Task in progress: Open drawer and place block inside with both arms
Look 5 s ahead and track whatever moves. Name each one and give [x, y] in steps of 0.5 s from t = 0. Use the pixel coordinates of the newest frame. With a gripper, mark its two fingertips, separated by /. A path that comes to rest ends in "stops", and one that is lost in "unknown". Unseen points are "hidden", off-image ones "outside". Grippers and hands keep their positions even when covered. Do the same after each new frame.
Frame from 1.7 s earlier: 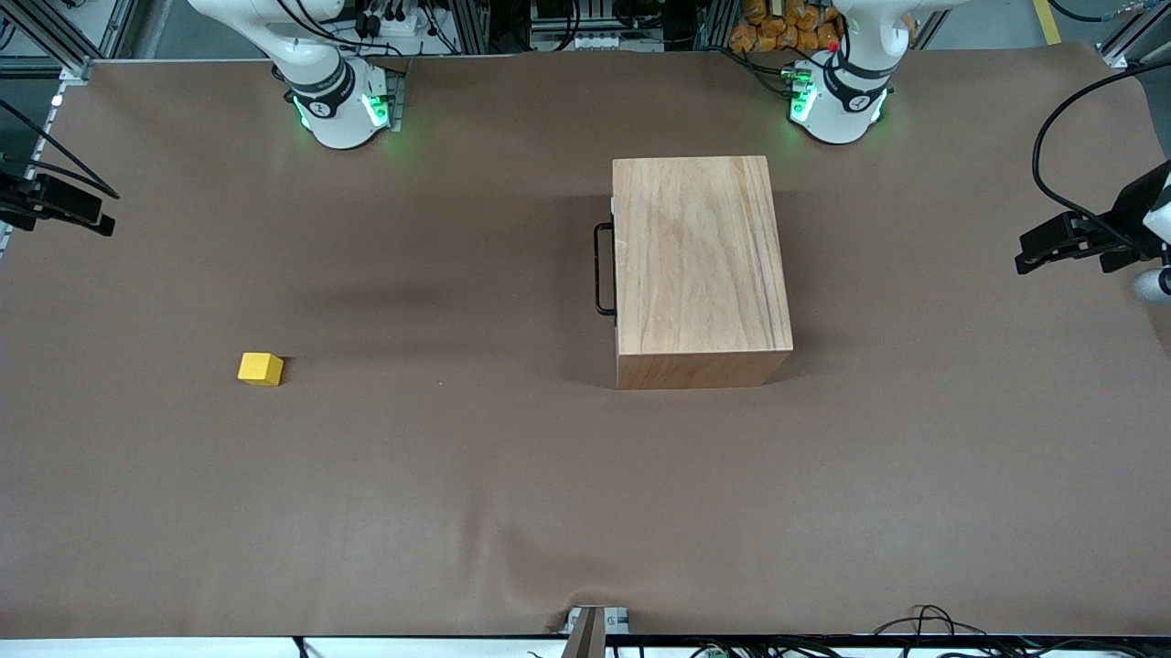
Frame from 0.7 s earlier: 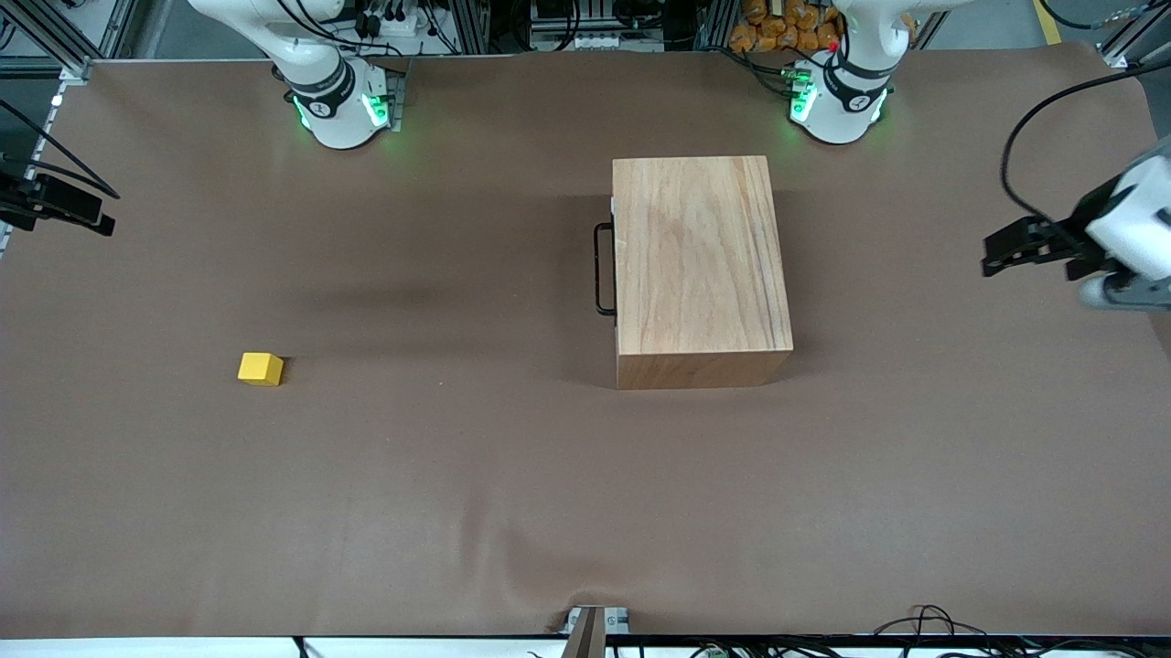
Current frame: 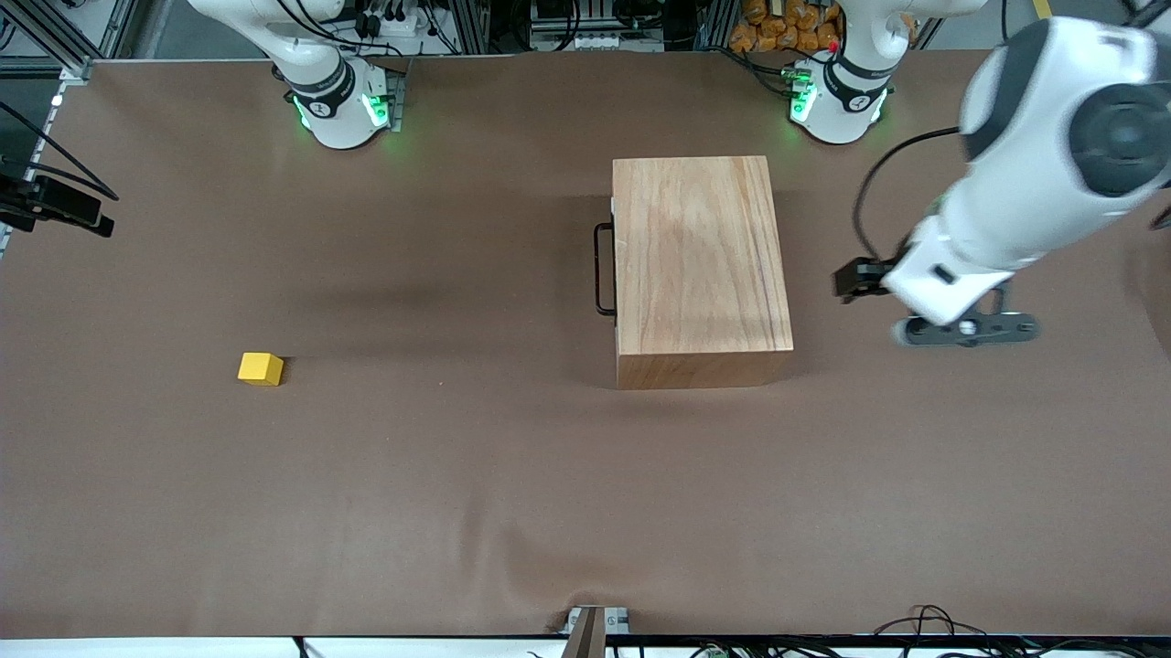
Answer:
wooden drawer with black handle: [690, 271] [690, 271] [690, 271] [690, 271] [690, 271] [690, 271] [690, 271] [690, 271] [686, 271] [678, 271] [659, 271]
robot's left gripper: [848, 297]/[919, 294] [719, 277]/[786, 268] [637, 258]/[701, 248] [564, 250]/[624, 242] [534, 252]/[590, 242] [541, 265]/[594, 256] [547, 270]/[597, 262] [550, 272]/[600, 265] [550, 271]/[598, 264] [536, 265]/[585, 259] [515, 260]/[564, 256]
robot's right gripper: [36, 224]/[108, 229] [36, 226]/[108, 231] [37, 228]/[108, 232] [38, 231]/[109, 236] [41, 236]/[112, 241] [49, 241]/[118, 246] [50, 249]/[118, 254] [72, 271]/[138, 275] [92, 280]/[156, 283] [139, 309]/[196, 313] [181, 334]/[232, 337]

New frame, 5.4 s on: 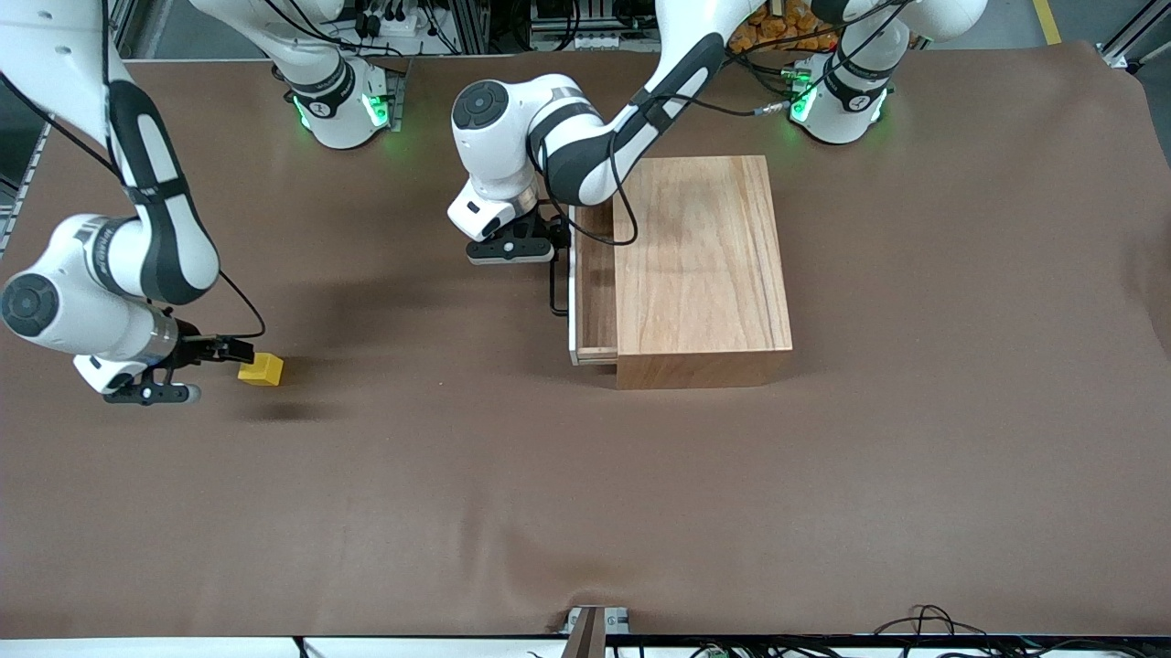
yellow block: [262, 369] [250, 375] [239, 382] [239, 379] [257, 363] [276, 346] [370, 325] [490, 302] [568, 287] stops
wooden drawer with black handle: [646, 271] [634, 271] [622, 271] stops
robot's left gripper: [502, 257]/[552, 255] [483, 250]/[533, 251] [469, 245]/[520, 247] [443, 227]/[497, 231] [482, 244]/[544, 244] [584, 285]/[652, 285] [701, 316]/[775, 322] [811, 298]/[888, 310] [911, 243]/[992, 256] [969, 223]/[1050, 227] [1037, 234]/[1118, 227]
robot's right gripper: [200, 359]/[248, 358] [227, 366]/[273, 365] [241, 374]/[268, 374] [202, 388]/[231, 384] [130, 376]/[161, 364] [225, 354]/[258, 338] [398, 307]/[432, 298] [514, 280]/[548, 275] [548, 283]/[579, 278] [556, 277]/[588, 273] [545, 274]/[599, 266]

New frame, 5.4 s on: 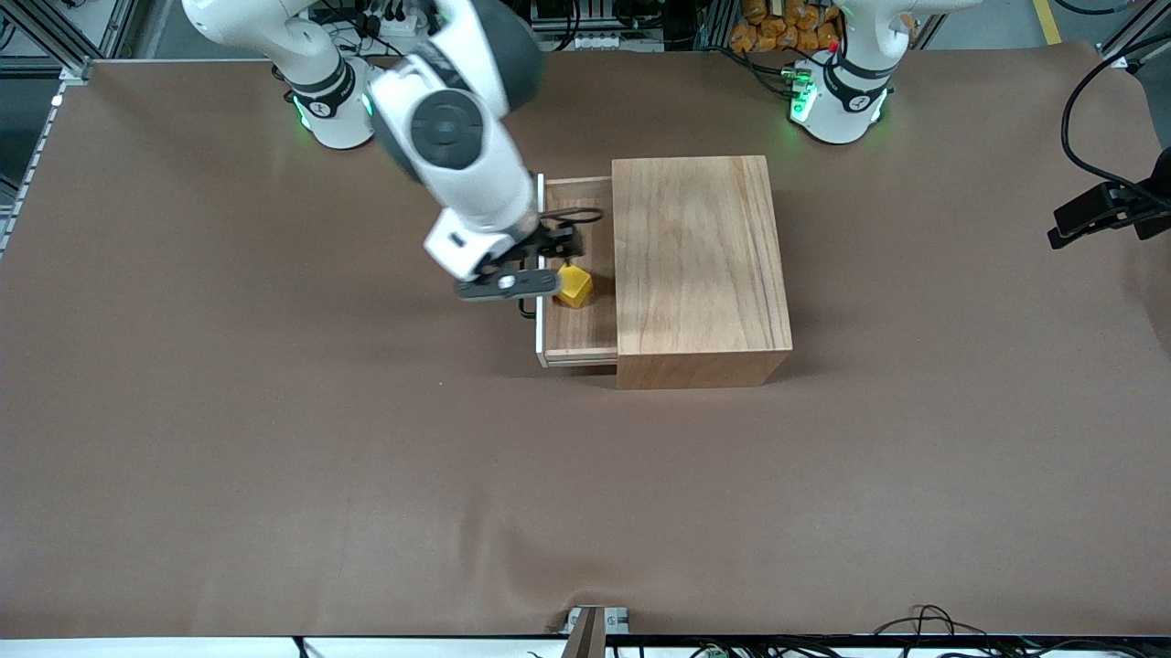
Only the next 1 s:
robot's right gripper: [507, 264]/[567, 259] [346, 303]/[409, 303] [126, 297]/[192, 292]

